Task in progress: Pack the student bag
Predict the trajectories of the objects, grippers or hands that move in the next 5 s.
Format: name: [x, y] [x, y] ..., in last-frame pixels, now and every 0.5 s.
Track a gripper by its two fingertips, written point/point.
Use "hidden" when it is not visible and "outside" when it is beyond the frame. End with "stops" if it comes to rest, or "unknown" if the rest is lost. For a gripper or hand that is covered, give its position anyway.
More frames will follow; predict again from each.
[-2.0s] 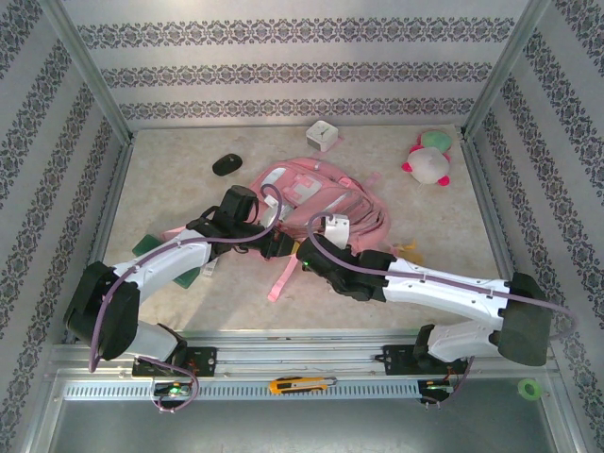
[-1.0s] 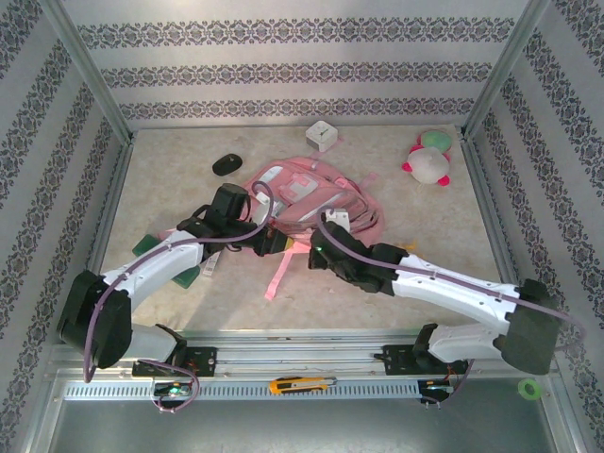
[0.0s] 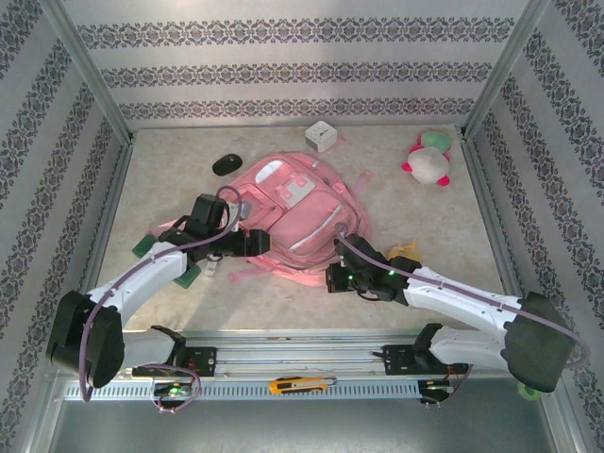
pink backpack: [298, 217] [296, 220] [298, 219] [297, 218] [296, 217] [292, 217] [291, 218] [289, 219] [285, 222] [284, 226] [282, 230]
robot's left gripper: [252, 244]/[270, 244] [247, 248]/[264, 243] [244, 217]/[265, 225] [282, 258]/[287, 280] [288, 268]/[288, 269] [284, 261]/[284, 261] [286, 255]/[289, 278] [319, 261]/[319, 277] [295, 267]/[295, 267] [291, 257]/[294, 283] [311, 269]/[311, 270]
robot's right gripper: [328, 277]/[328, 277] [303, 294]/[303, 294] [297, 282]/[297, 282] [298, 283]/[298, 283] [301, 283]/[301, 283] [337, 267]/[337, 267] [331, 276]/[331, 276] [330, 274]/[330, 274] [336, 264]/[336, 264] [325, 273]/[325, 273] [329, 268]/[329, 268]

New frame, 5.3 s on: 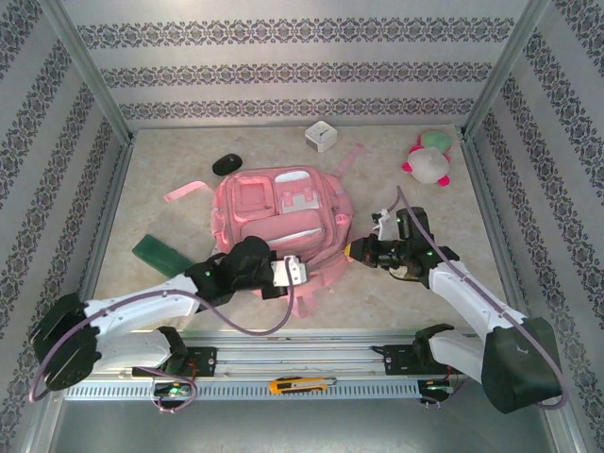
pink backpack: [281, 232] [281, 239] [280, 247] [279, 250] [278, 249] [275, 247] stops
robot's left gripper: [301, 273]/[301, 273] [287, 292]/[287, 293] [288, 272]/[290, 303] [302, 260]/[307, 296] [305, 265]/[305, 265] [283, 242]/[283, 242] [282, 240]/[282, 241] [283, 239]/[283, 240] [283, 238]/[283, 239] [282, 239]/[283, 239] [281, 243]/[281, 243]
robot's right gripper: [346, 251]/[346, 251] [365, 232]/[365, 232] [344, 225]/[354, 226] [351, 239]/[363, 238] [354, 242]/[367, 237] [342, 270]/[349, 257] [331, 279]/[335, 265] [329, 268]/[329, 268] [328, 266]/[330, 261] [327, 259]/[327, 259] [346, 239]/[347, 238]

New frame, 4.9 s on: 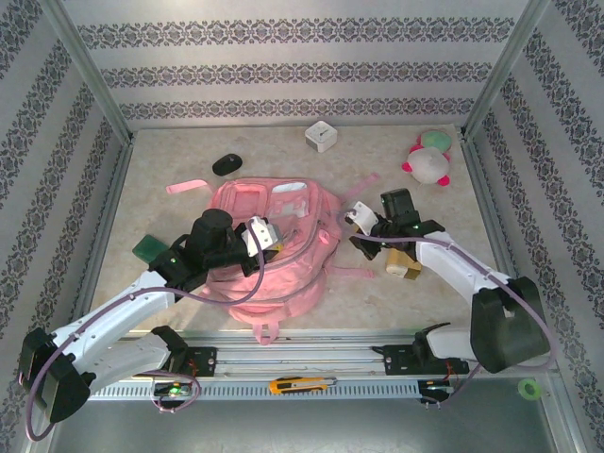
robot's left gripper: [281, 243]/[281, 244] [277, 241]/[277, 241] [271, 242]/[271, 243] [272, 243]/[273, 244] [273, 243]/[273, 244] [272, 243]/[273, 243] [277, 248]/[277, 249] [277, 243]/[277, 244] [284, 240]/[284, 241] [293, 253]/[293, 253] [281, 251]/[281, 251]
robot's right gripper: [350, 238]/[350, 238] [323, 267]/[327, 254] [323, 283]/[330, 271] [311, 282]/[316, 270] [314, 271]/[315, 270] [330, 253]/[330, 253] [340, 239]/[340, 239] [336, 231]/[346, 227] [318, 257]/[331, 246] [290, 282]/[300, 271] [300, 277]/[310, 262]

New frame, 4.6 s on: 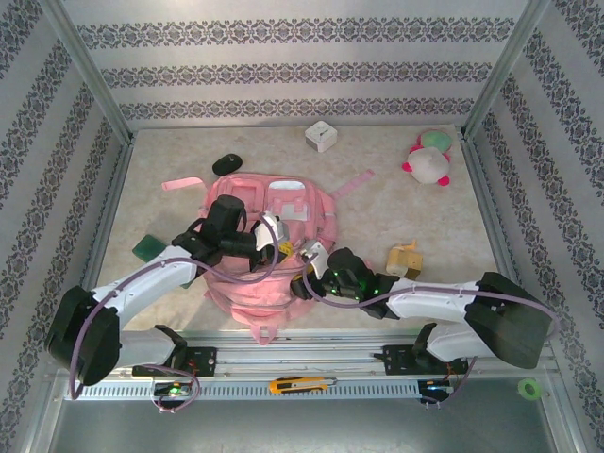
robot's left gripper: [293, 251]/[293, 251] [279, 255]/[279, 255] [276, 256]/[277, 257] [276, 256]/[277, 257] [276, 256]/[277, 257] [277, 255]/[277, 255] [275, 251]/[275, 252] stops
robot's right gripper: [289, 280]/[300, 269] [313, 266]/[323, 252] [325, 240]/[330, 224] [318, 240]/[318, 225] [318, 246]/[318, 236] [316, 240]/[316, 236] [317, 233]/[317, 233] [313, 239]/[314, 234] [317, 245]/[320, 232] [315, 246]/[316, 238] [313, 245]/[315, 238]

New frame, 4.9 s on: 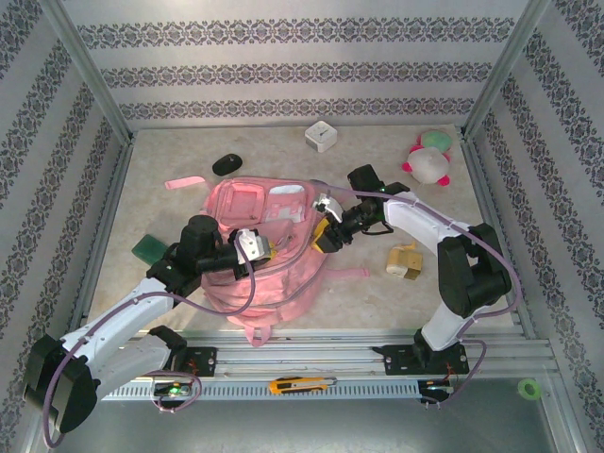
pink backpack: [268, 250] [268, 250] [268, 250] [268, 247] [271, 241] [273, 237] [274, 236] [277, 239] [281, 241] stops
robot's left gripper: [275, 249]/[275, 250] [275, 249]/[275, 249] [274, 248]/[275, 248] [281, 244]/[281, 244] [299, 234]/[299, 234] [305, 229]/[305, 229] [305, 226]/[306, 227] [304, 234]/[304, 235] [304, 239]/[305, 240] stops
robot's right gripper: [313, 246]/[315, 237] [313, 241]/[313, 241] [308, 250]/[308, 250] [300, 263]/[300, 263] [303, 262]/[303, 262] [304, 264]/[307, 263] [299, 271]/[300, 271] [319, 246]/[327, 250] [311, 243]/[319, 251] [318, 235]/[324, 243] [312, 236]/[316, 244]

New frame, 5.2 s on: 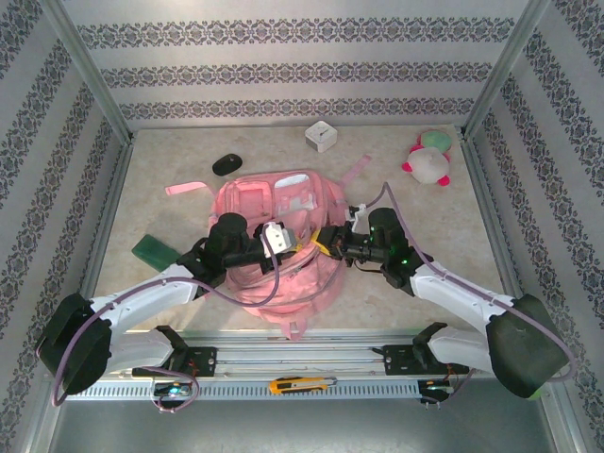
pink backpack: [280, 244] [287, 238] [287, 236] [285, 235] [284, 234] [284, 234] [290, 235] [298, 237] [301, 238] stops
robot's left gripper: [300, 243]/[300, 244] [296, 232]/[298, 238] [256, 228]/[268, 236] [254, 270]/[268, 273] [266, 270]/[276, 272] [269, 271]/[274, 272] [257, 269]/[257, 269] [255, 266]/[255, 266] [262, 267]/[262, 267] [267, 266]/[267, 266] [265, 261]/[265, 261]
robot's right gripper: [311, 239]/[312, 239] [311, 240]/[311, 240] [302, 242]/[302, 242] [297, 240]/[297, 240] [296, 240]/[296, 240] [296, 240]/[296, 240] [311, 237]/[311, 237] [335, 233]/[338, 239] [332, 238]/[348, 236] [285, 265]/[294, 242] [286, 251]/[286, 251]

